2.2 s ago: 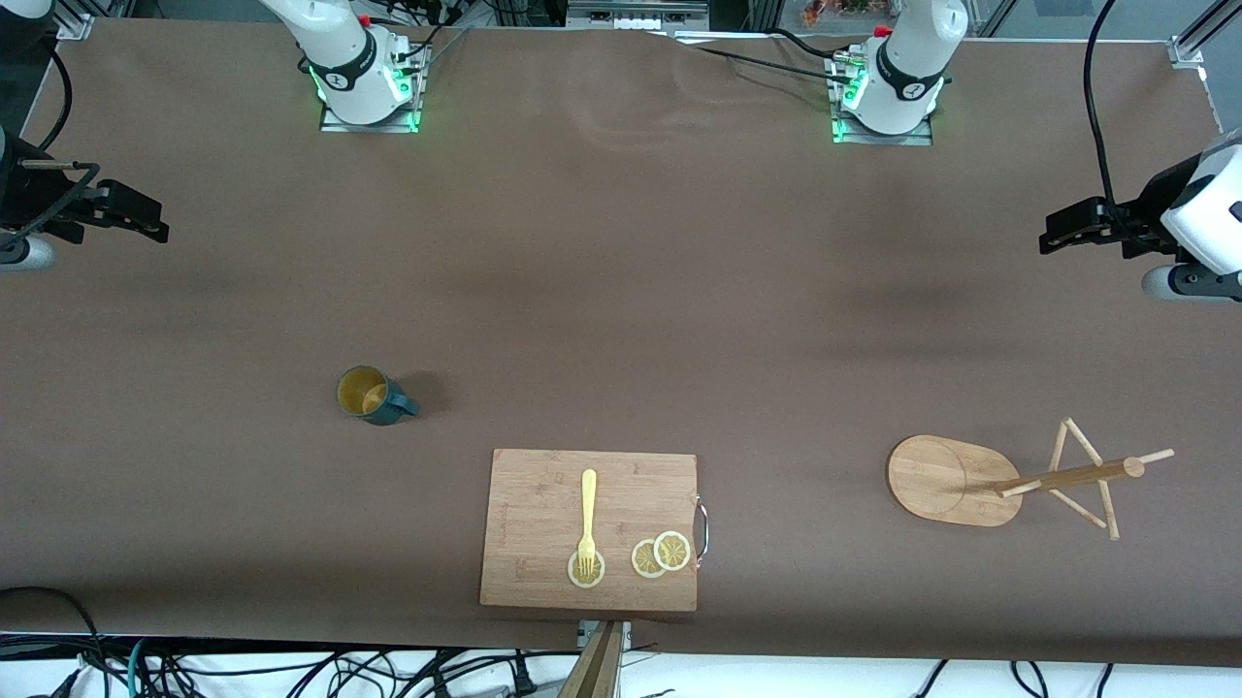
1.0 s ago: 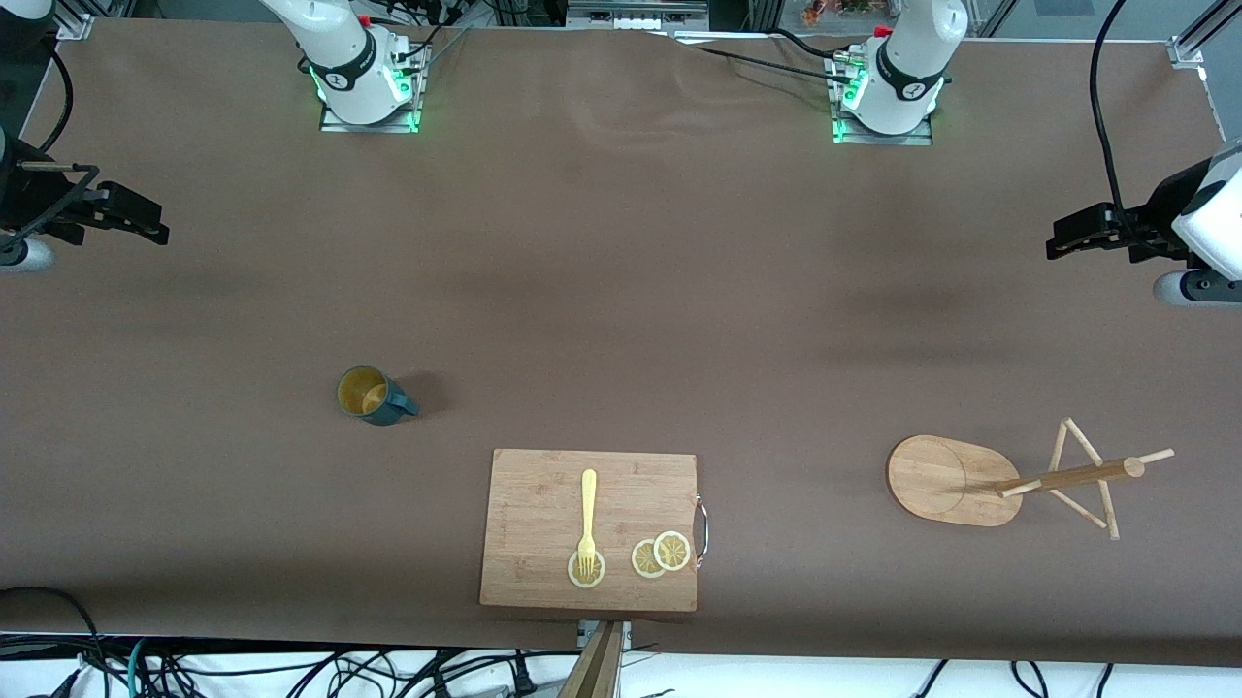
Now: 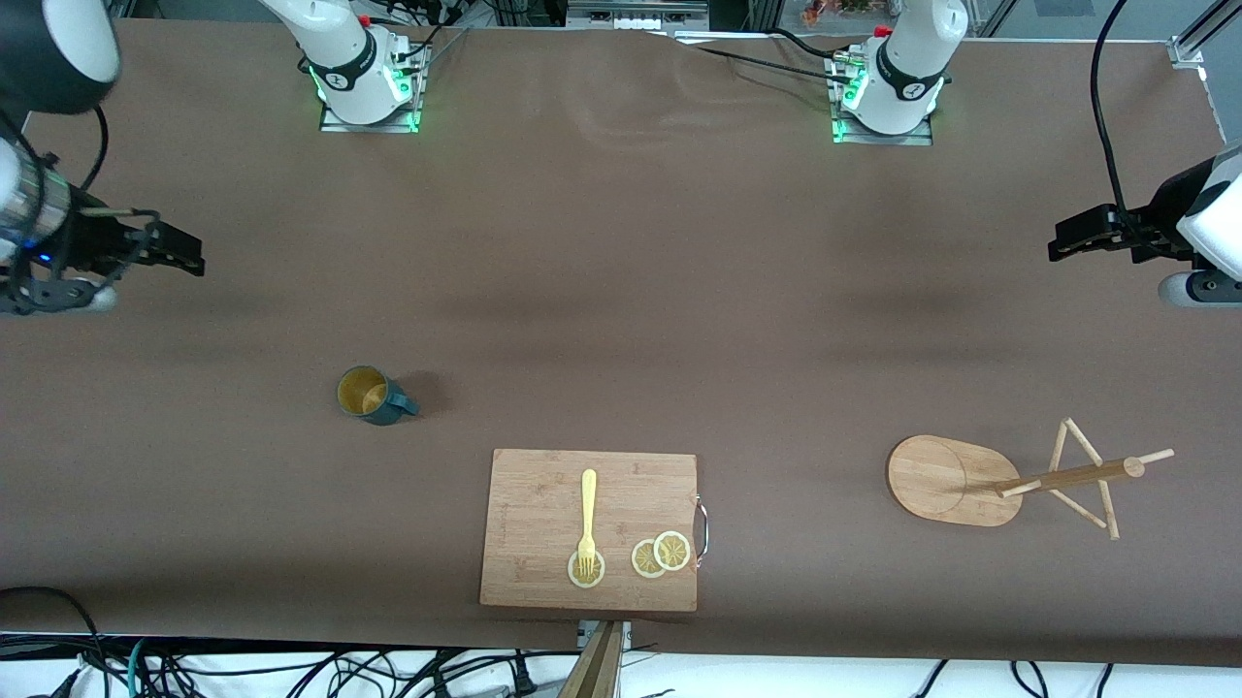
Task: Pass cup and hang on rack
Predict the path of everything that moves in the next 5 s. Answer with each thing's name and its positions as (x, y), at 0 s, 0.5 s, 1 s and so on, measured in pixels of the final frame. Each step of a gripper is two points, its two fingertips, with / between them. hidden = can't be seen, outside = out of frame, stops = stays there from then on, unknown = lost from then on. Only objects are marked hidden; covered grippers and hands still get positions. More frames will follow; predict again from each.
teal mug with yellow interior: (375, 396) (375, 396) (375, 396) (375, 396) (379, 397) (406, 398) (520, 367) (656, 324) stops
robot's right gripper: (121, 271)/(197, 268) (186, 319)/(257, 312) (266, 366)/(329, 366) (312, 385)/(365, 387) (337, 392)/(363, 394) (359, 396)/(361, 396) (484, 371)/(486, 371) (622, 320)/(624, 320) (621, 324)/(638, 325) (505, 296)/(568, 302) (262, 305)/(336, 309)

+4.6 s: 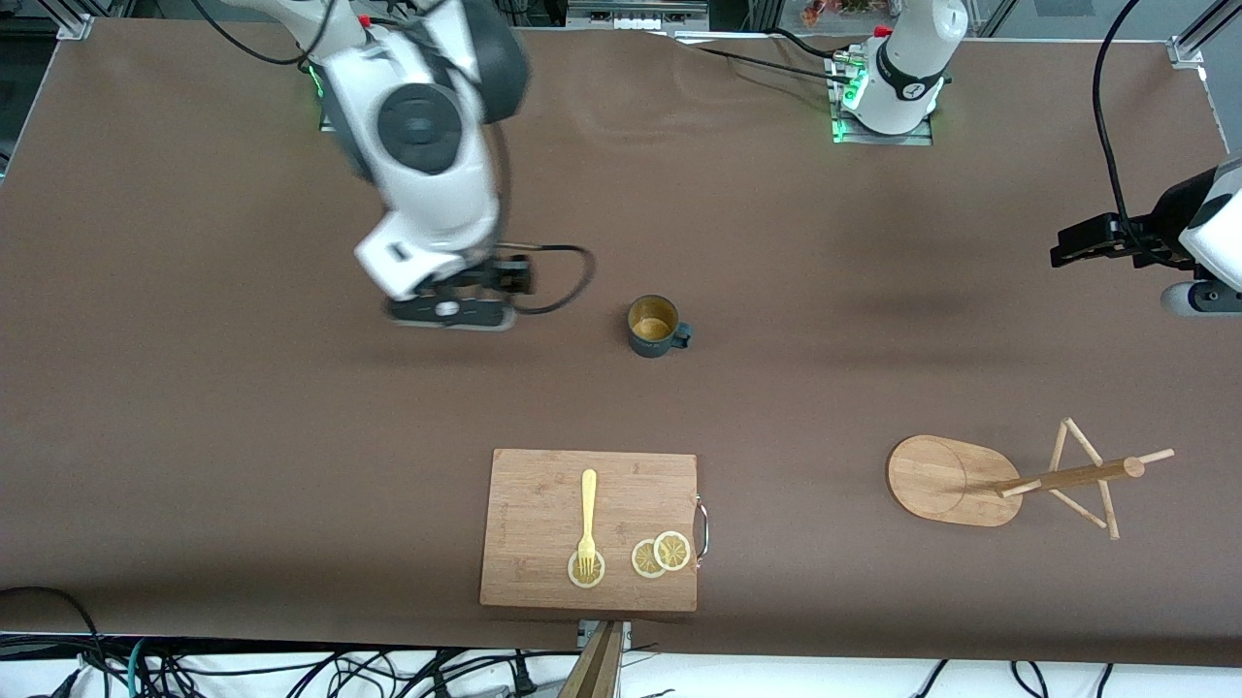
robot's left gripper: (1055, 258)/(1130, 258) (1055, 261)/(1130, 261) (1025, 255)/(1095, 266) (914, 247)/(963, 285) (821, 265)/(840, 324) (780, 293)/(782, 351) (735, 300)/(731, 355) (711, 308)/(708, 359) (692, 307)/(689, 357) (688, 303)/(686, 352) (679, 304)/(679, 353)
robot's right gripper: (441, 292)/(509, 297) (237, 300)/(307, 304) (91, 239)/(164, 244) (46, 210)/(121, 217) (52, 216)/(128, 222) (53, 216)/(129, 222) (53, 216)/(129, 222) (59, 216)/(134, 222) (61, 217)/(137, 219) (52, 220)/(129, 220) (46, 227)/(123, 228)

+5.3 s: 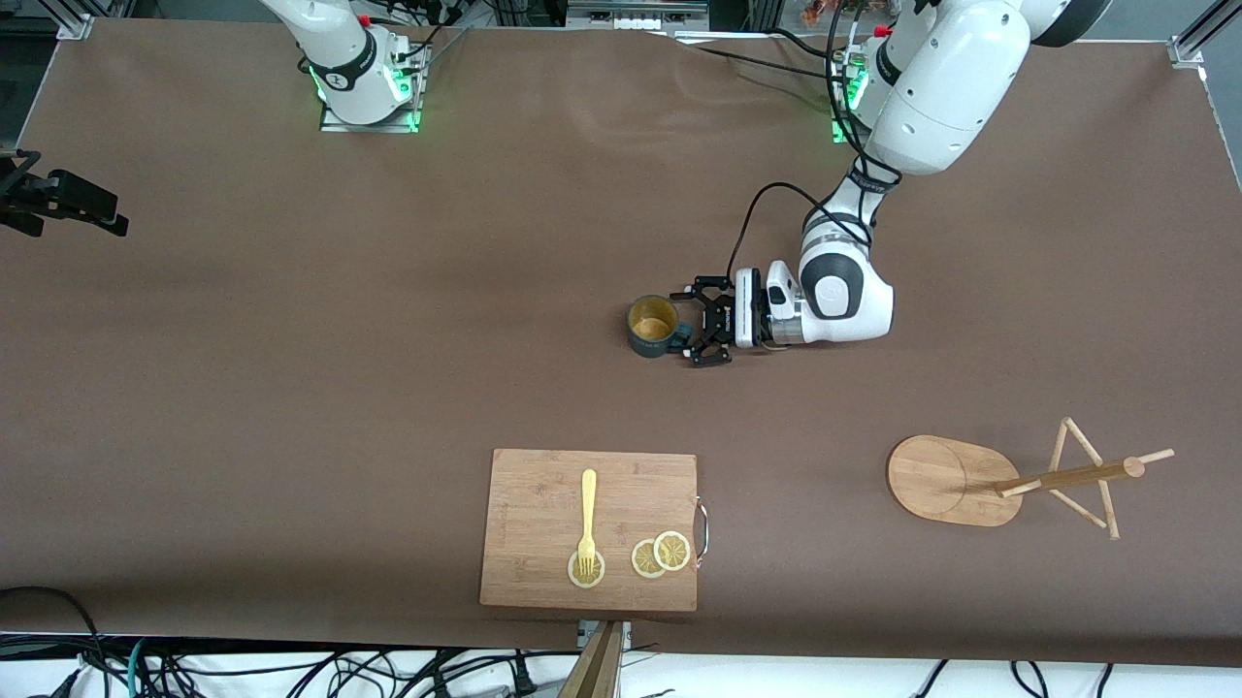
teal mug with yellow interior: (656, 326) (648, 318) (650, 316) (676, 335) (793, 324) (921, 322) (985, 344) (1023, 371) (1044, 392) (1058, 407) (1057, 417)
robot's left gripper: (669, 300)/(669, 348) (669, 307)/(669, 335) (670, 317)/(670, 328) (694, 326)/(694, 337) (811, 302)/(810, 315) (940, 287)/(938, 297) (997, 301)/(992, 307) (1035, 326)/(1026, 329) (1047, 350)/(1035, 352) (1068, 366)/(1054, 368) (1064, 378)/(1050, 380)
robot's right gripper: (44, 228)/(122, 228) (55, 231)/(133, 229) (56, 231)/(134, 229) (58, 232)/(136, 230) (64, 233)/(143, 230) (68, 234)/(146, 231) (82, 238)/(160, 232) stops

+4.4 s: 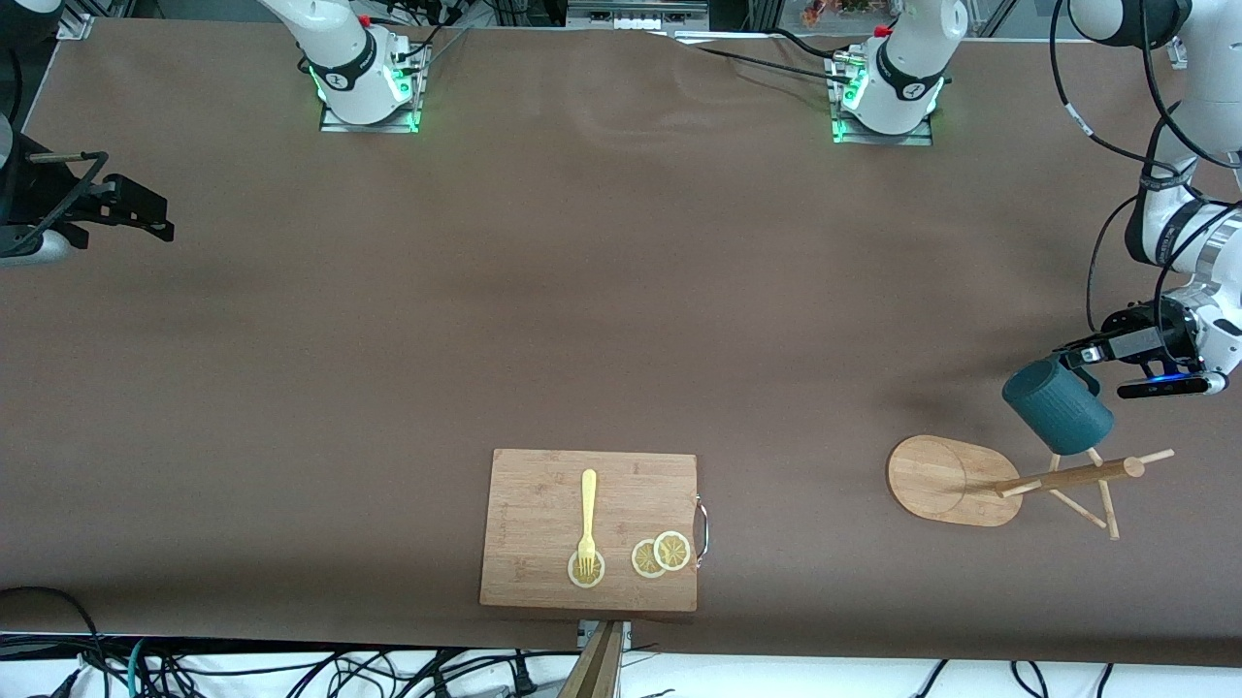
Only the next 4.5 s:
teal mug with yellow interior: (1058, 405) (1057, 415) (1056, 425) stops
robot's left gripper: (1064, 363)/(1050, 365) (1062, 375)/(1049, 377) (1066, 387)/(1052, 389) (1065, 379)/(1028, 387) (1050, 326)/(1008, 340) (1060, 270)/(1044, 292) (1047, 261)/(1083, 276) (1057, 303)/(1129, 317) (1090, 271)/(1168, 279) (1081, 253)/(1158, 258)

